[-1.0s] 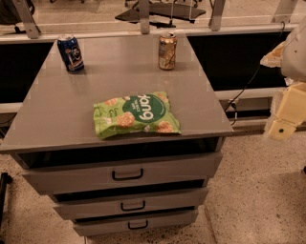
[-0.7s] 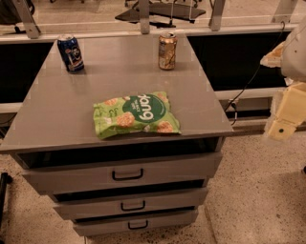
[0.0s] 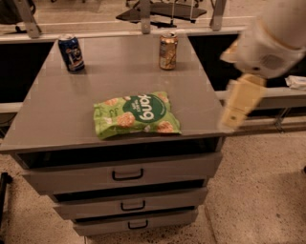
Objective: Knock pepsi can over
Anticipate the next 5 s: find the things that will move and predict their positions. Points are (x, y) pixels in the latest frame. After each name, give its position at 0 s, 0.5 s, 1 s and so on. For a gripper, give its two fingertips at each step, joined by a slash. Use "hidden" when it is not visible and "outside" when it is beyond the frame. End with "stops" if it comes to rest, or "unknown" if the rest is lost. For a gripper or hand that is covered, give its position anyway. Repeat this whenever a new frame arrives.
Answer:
robot gripper: (224, 130)/(221, 58) (195, 119)/(196, 52) (167, 109)/(171, 47) (139, 99)/(146, 42) (110, 91)/(122, 41) (93, 85)/(107, 41) (76, 76)/(91, 39) (60, 65)/(76, 36) (53, 59)/(70, 35) (55, 59)/(68, 39) (59, 57)/(66, 46)

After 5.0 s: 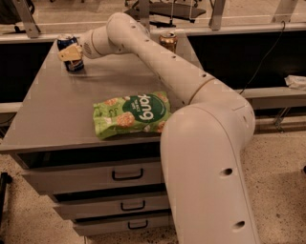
blue pepsi can: (70, 53) (75, 49) (80, 45) (100, 50) (121, 66) (118, 74) (111, 81) (105, 81) (103, 79) (103, 77) (102, 76)
robot gripper: (59, 57)/(66, 46) (65, 53)/(71, 43) (70, 49)/(76, 40) (92, 56)/(97, 46) (114, 72)/(118, 61) (112, 83)/(116, 69) (106, 90)/(109, 74) (100, 93)/(105, 73) (97, 96)/(105, 64) (106, 95)/(115, 57) (120, 96)/(131, 54)

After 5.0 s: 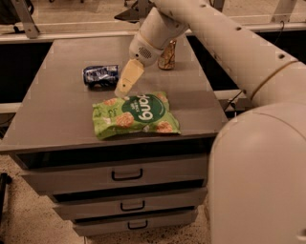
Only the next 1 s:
robot gripper: (120, 96)/(131, 54) (129, 99)/(143, 61) (140, 101)/(158, 62)

